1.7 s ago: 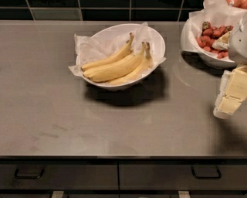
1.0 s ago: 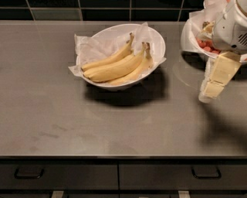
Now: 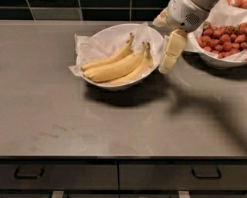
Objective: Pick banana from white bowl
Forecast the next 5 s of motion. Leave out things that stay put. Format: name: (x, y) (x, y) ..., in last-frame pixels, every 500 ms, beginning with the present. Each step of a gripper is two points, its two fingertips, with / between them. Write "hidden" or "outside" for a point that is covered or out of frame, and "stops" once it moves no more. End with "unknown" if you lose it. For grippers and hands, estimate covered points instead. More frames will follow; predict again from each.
robot gripper: (163, 71)/(154, 23) (159, 60)/(149, 13) (155, 49)/(144, 3) (149, 42)/(138, 1) (142, 34)/(132, 0) (140, 34)/(130, 0) (135, 33)/(124, 0) (128, 37)/(118, 4) (122, 53)/(112, 15) (118, 53)/(109, 18) (115, 54)/(107, 22)

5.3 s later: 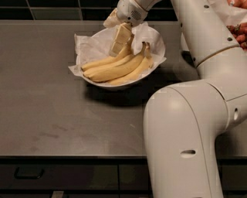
robot gripper: (112, 55)/(105, 25) (109, 50)/(104, 30) (105, 44)/(103, 35) (105, 50)/(102, 38) (104, 55)/(101, 40) (105, 60)/(101, 43) (107, 63)/(104, 48) (109, 63)/(106, 46) (111, 62)/(108, 43) (112, 60)/(109, 40) (111, 60)/(107, 40)

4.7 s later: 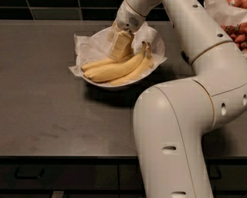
yellow banana: (112, 58) (112, 58) (112, 58) (111, 58) (110, 58) (110, 58) (109, 58) (109, 58) (108, 56) (108, 55) (110, 50)
robot gripper: (112, 59)/(108, 39) (110, 60)/(106, 40) (107, 63)/(103, 42) (106, 64)/(103, 43) (106, 64)/(102, 44) (105, 64)/(101, 45) (105, 64)/(101, 49) (104, 63)/(101, 52) (103, 61)/(101, 51) (102, 60)/(100, 51) (105, 53)/(104, 44)

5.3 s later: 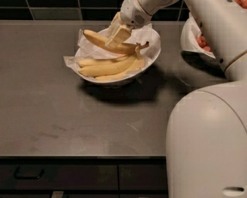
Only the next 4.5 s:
yellow banana: (112, 45) (112, 42) (112, 40) (111, 41) (112, 40) (108, 35) (102, 28) (98, 21) (99, 36) (100, 52)
robot gripper: (108, 46)/(107, 36) (109, 42)/(107, 32) (109, 39)/(108, 29) (111, 42)/(109, 30) (115, 41)/(111, 29) (110, 36)/(107, 23) (103, 26)/(100, 12) (97, 18)/(95, 5) (99, 34)/(97, 21) (101, 50)/(99, 37)

